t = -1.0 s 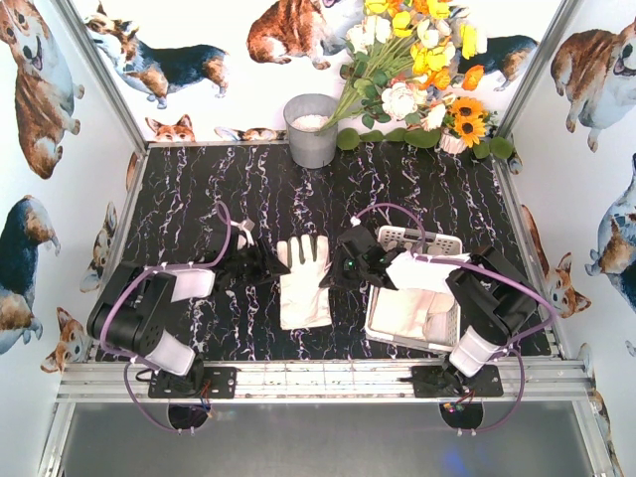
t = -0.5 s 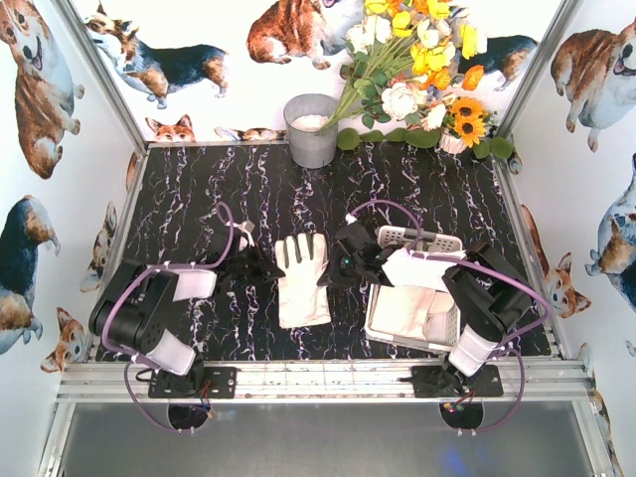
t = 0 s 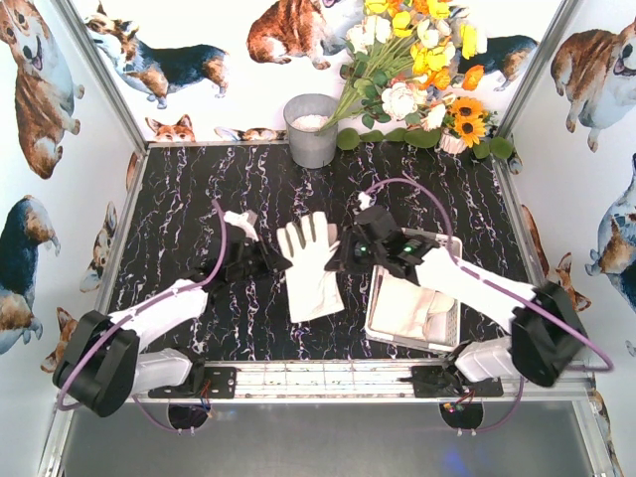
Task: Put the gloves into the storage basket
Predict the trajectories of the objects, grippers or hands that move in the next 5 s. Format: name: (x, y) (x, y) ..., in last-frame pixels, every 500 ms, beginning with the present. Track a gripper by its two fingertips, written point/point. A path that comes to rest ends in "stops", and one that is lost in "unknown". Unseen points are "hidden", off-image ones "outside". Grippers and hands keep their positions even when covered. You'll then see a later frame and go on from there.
white work glove: (311, 267) (378, 266) (402, 280) (406, 284) (402, 281) (403, 280) (403, 280) (398, 280) (395, 279) (395, 279) (384, 278)
white work glove: (407, 288) (407, 288) (407, 288) (407, 288) (402, 284) (402, 283) (402, 283) (398, 282) (395, 281) (395, 280) (384, 279)
white perforated storage basket: (415, 288) (415, 288) (415, 288) (415, 288) (410, 284) (410, 283) (410, 283) (405, 281) (402, 280) (401, 279) (391, 277)
left gripper: (292, 263)/(290, 267) (356, 257)/(354, 261) (386, 267)/(384, 270) (393, 274)/(390, 277) (389, 268)/(384, 273) (387, 259)/(382, 265) (403, 261)/(396, 267) (403, 265)/(396, 272) (374, 232)/(364, 247) (263, 216)/(226, 225) (220, 244)/(163, 247)
right gripper: (325, 266)/(327, 270) (393, 271)/(396, 275) (418, 288)/(420, 292) (420, 296)/(423, 300) (411, 290)/(424, 298) (419, 283)/(434, 293) (422, 284)/(435, 295) (412, 282)/(428, 293) (420, 258)/(441, 271) (451, 246)/(493, 264) (442, 240)/(498, 249)

